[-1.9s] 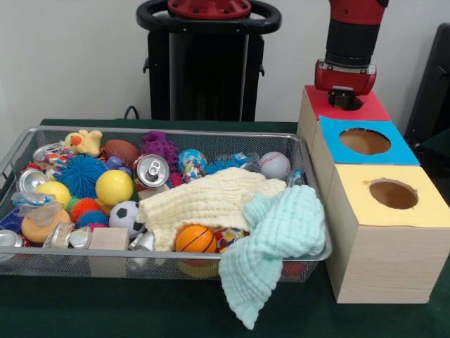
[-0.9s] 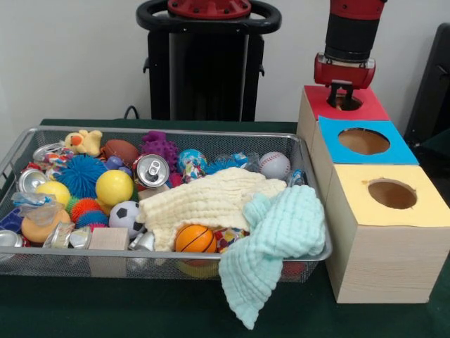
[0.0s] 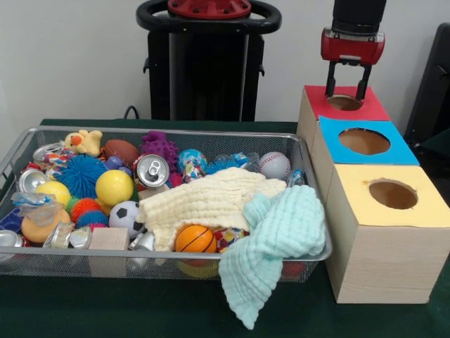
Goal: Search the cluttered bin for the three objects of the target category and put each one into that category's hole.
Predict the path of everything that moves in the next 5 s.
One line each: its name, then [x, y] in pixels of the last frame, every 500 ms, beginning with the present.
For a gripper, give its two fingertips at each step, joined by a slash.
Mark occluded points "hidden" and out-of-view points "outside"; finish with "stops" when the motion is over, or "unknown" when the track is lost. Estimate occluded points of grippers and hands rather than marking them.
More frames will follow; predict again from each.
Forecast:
gripper: [350, 98]/[329, 96] [350, 94]/[328, 92] [346, 90]/[324, 87] [326, 87]/[303, 84] [278, 90]/[256, 85] [233, 90]/[211, 84] [207, 91]/[186, 85] [196, 95]/[175, 91] [197, 97]/[176, 93] [207, 96]/[186, 92] [220, 92]/[198, 89]

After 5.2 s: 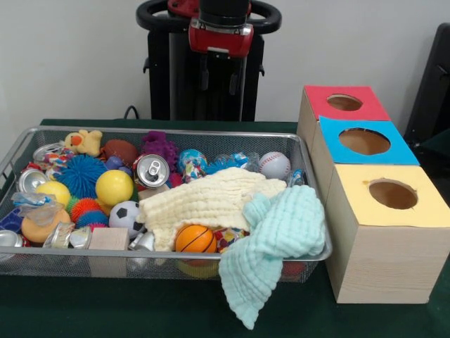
gripper: [227, 90]/[205, 87] [236, 91]/[213, 88] [249, 90]/[226, 87] [256, 93]/[233, 90] [258, 94]/[235, 91] stops

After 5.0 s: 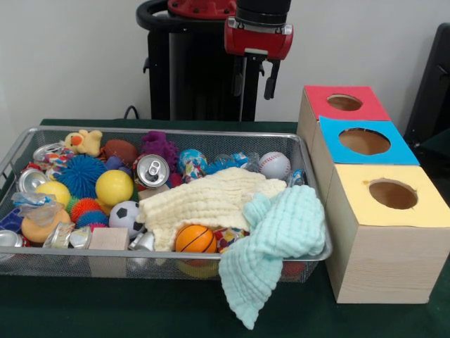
gripper: [261, 96]/[236, 94] [261, 96]/[236, 94] [263, 96]/[239, 93] [265, 96]/[241, 94] [259, 98]/[235, 95] [220, 113]/[195, 109] [180, 119]/[156, 114] [156, 121]/[132, 116] [133, 124]/[109, 120] [125, 131]/[102, 127] [114, 140]/[91, 137]

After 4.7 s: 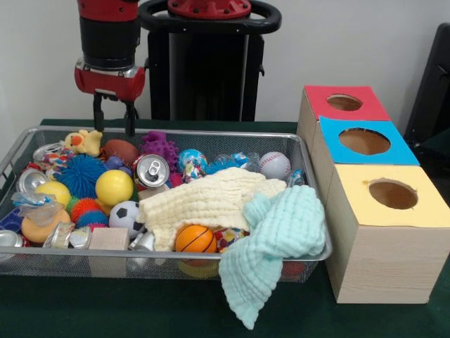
yellow plush duck: [84, 142] [84, 142] [84, 142] [84, 142] [85, 146] [84, 145] [81, 144] [83, 149] [86, 153] [86, 151] [86, 147]
gripper: [124, 134]/[101, 130] [111, 140]/[88, 137] [98, 137]/[76, 133] [91, 136]/[69, 132] [100, 143]/[78, 141] [98, 143]/[76, 141] [91, 141]/[69, 139] [95, 145]/[72, 144] [89, 152]/[81, 151] [87, 152]/[85, 152] [86, 146]/[85, 146]

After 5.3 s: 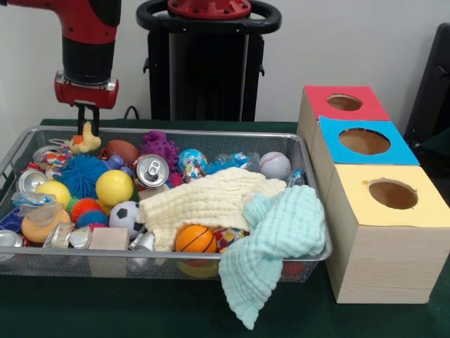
yellow plush duck: [86, 141] [97, 123] [116, 109] [160, 101] [200, 97] [234, 95] [270, 89] [302, 77] [329, 70] [330, 84] [336, 91]
gripper: [88, 133]/[86, 133] [101, 116]/[100, 115] [120, 102]/[118, 102] [169, 95]/[168, 95] [206, 91]/[204, 91] [237, 88]/[235, 88] [273, 83]/[271, 83] [304, 71]/[303, 71] [327, 66]/[326, 66] [328, 82]/[326, 82] [335, 89]/[334, 89]

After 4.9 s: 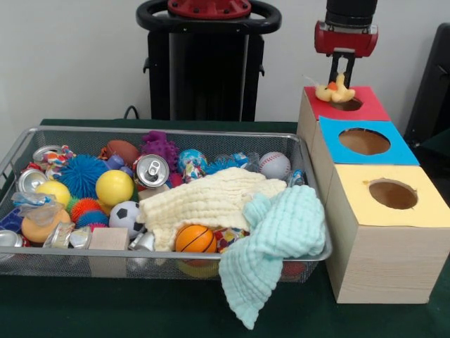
yellow plush duck: [336, 91] [340, 91] [351, 92] [356, 92] [357, 92] [356, 96] [355, 97] [355, 96] [355, 96] [355, 96] hidden
gripper: [334, 89]/[333, 89] [338, 88]/[337, 88] [350, 88]/[349, 88] [356, 88]/[354, 88] [355, 88]/[354, 88] [353, 91]/[352, 91] [352, 94]/[350, 93] [362, 95]/[339, 92] [362, 96]/[339, 93] [362, 96]/[339, 93] [360, 93]/[337, 90]

